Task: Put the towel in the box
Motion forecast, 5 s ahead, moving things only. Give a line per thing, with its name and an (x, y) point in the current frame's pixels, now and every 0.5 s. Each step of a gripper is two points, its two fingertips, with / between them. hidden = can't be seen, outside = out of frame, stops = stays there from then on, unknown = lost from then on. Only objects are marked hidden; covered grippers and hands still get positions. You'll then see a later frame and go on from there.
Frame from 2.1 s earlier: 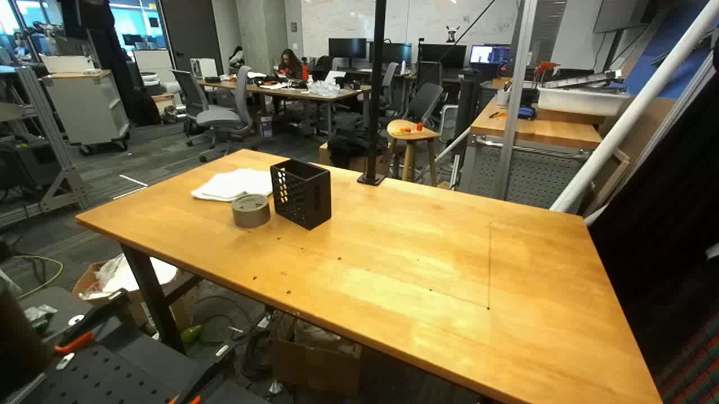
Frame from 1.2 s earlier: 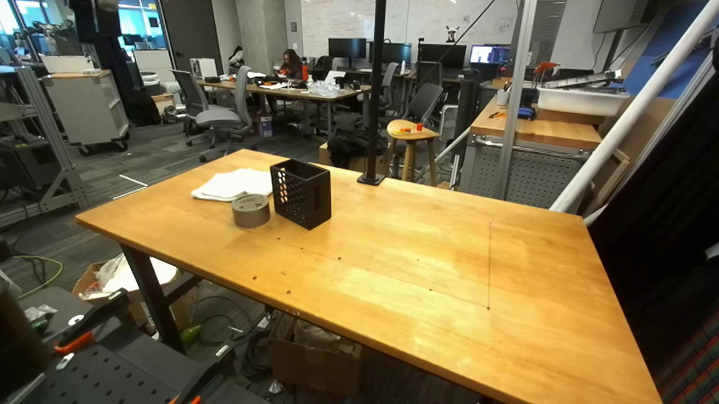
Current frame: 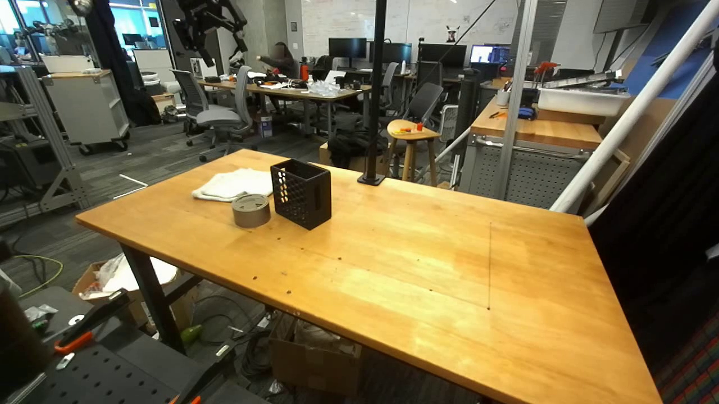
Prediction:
white towel: (236, 185) (236, 185) (236, 185) (236, 185) (236, 185) (236, 185) (236, 185) (237, 185) (238, 185) (247, 177) (272, 145)
gripper: (245, 51)/(214, 65) (263, 75)/(234, 85) (269, 111)/(239, 119) (268, 135)/(238, 142) (271, 159)/(241, 164) (274, 169)/(245, 173) (271, 180)/(242, 184) (267, 185)/(242, 188) (257, 186)/(248, 187) (256, 179)/(253, 179) (271, 129)/(268, 130)

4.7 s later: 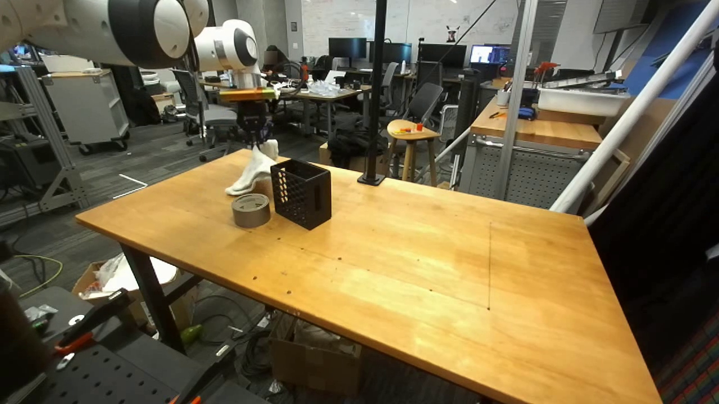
white towel: (255, 169) (287, 123) (304, 108) (308, 103) (305, 116) (302, 137) (297, 155) (299, 162) (298, 166) (291, 168) (283, 169)
gripper: (260, 158)/(257, 159) (288, 110)/(285, 110) (320, 85)/(316, 85) (309, 81)/(306, 82) (309, 98)/(305, 99) (303, 122)/(300, 122) (294, 145)/(291, 145) (302, 157)/(298, 157) (297, 163)/(294, 163) (286, 169)/(282, 168) (278, 168)/(275, 167)

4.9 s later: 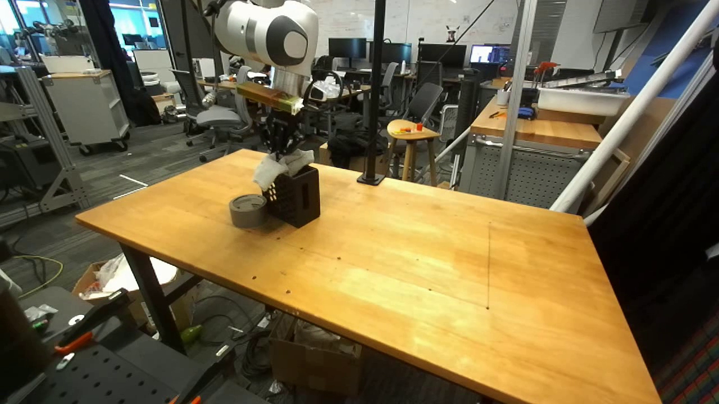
white towel: (282, 168) (289, 170) (293, 171) (292, 171) (292, 171) (299, 170) stops
gripper: (277, 168)/(274, 166) (287, 171)/(284, 170) (291, 172)/(288, 171) (290, 172)/(287, 171) (289, 172)/(279, 170) (298, 168)/(271, 164) (312, 147)/(279, 146) (323, 123)/(305, 126) (318, 127)/(317, 127) (305, 147)/(305, 147) (297, 155)/(297, 155)

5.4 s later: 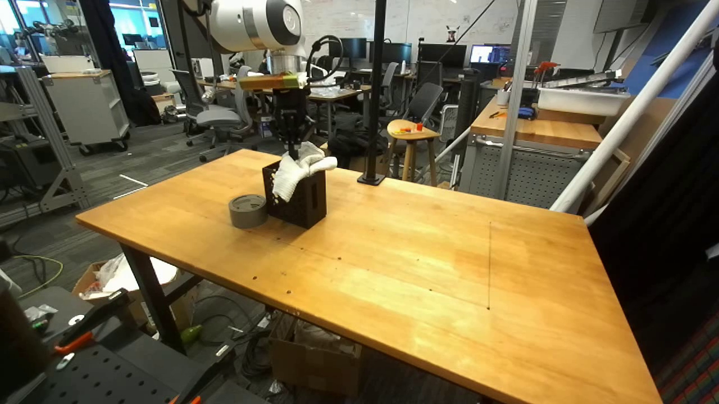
gripper: (295, 160)/(295, 160) (292, 165)/(292, 165) (286, 175)/(285, 175) (282, 180)/(281, 180) (295, 167)/(295, 167) (320, 145)/(319, 145) (318, 154)/(318, 154) (306, 156)/(305, 156) (290, 160)/(290, 160) (289, 169)/(288, 169) (289, 172)/(289, 172)

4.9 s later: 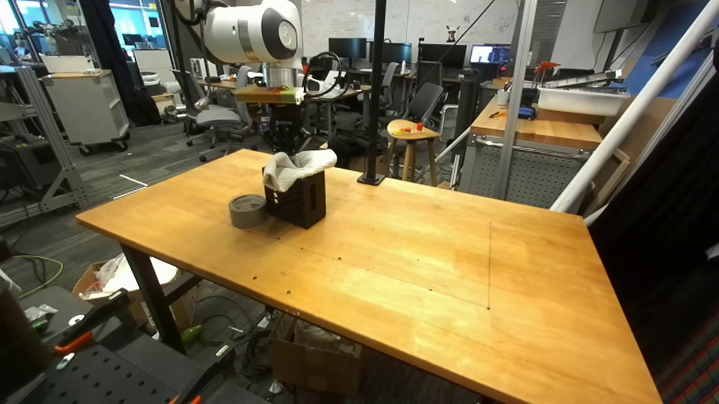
gripper: (289, 171)/(289, 171) (289, 176)/(289, 176) (285, 183)/(284, 183) (289, 180)/(289, 180) (301, 150)/(300, 150) (276, 138)/(275, 138) (256, 153)/(256, 153) (269, 162)/(268, 162) (279, 165)/(278, 165) (289, 157)/(289, 157) (289, 159)/(289, 159)

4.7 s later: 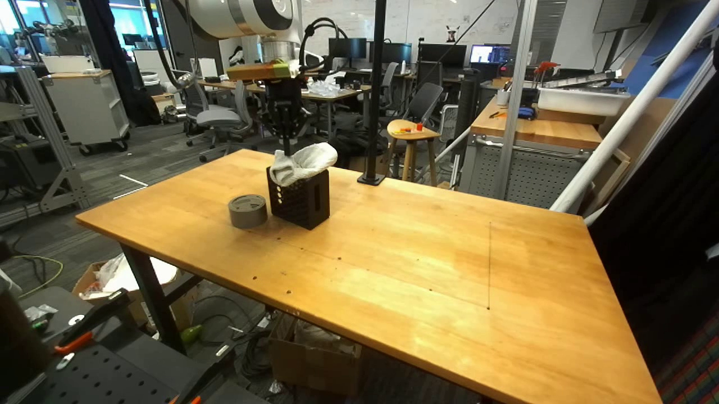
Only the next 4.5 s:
gripper: (291, 156)/(291, 156) (289, 160)/(289, 160) (294, 155)/(294, 155) (296, 156)/(295, 156) (296, 167)/(296, 167) (292, 177)/(292, 177) (281, 178)/(280, 178) (285, 175)/(284, 175) (315, 143)/(315, 143) (337, 125)/(333, 125)

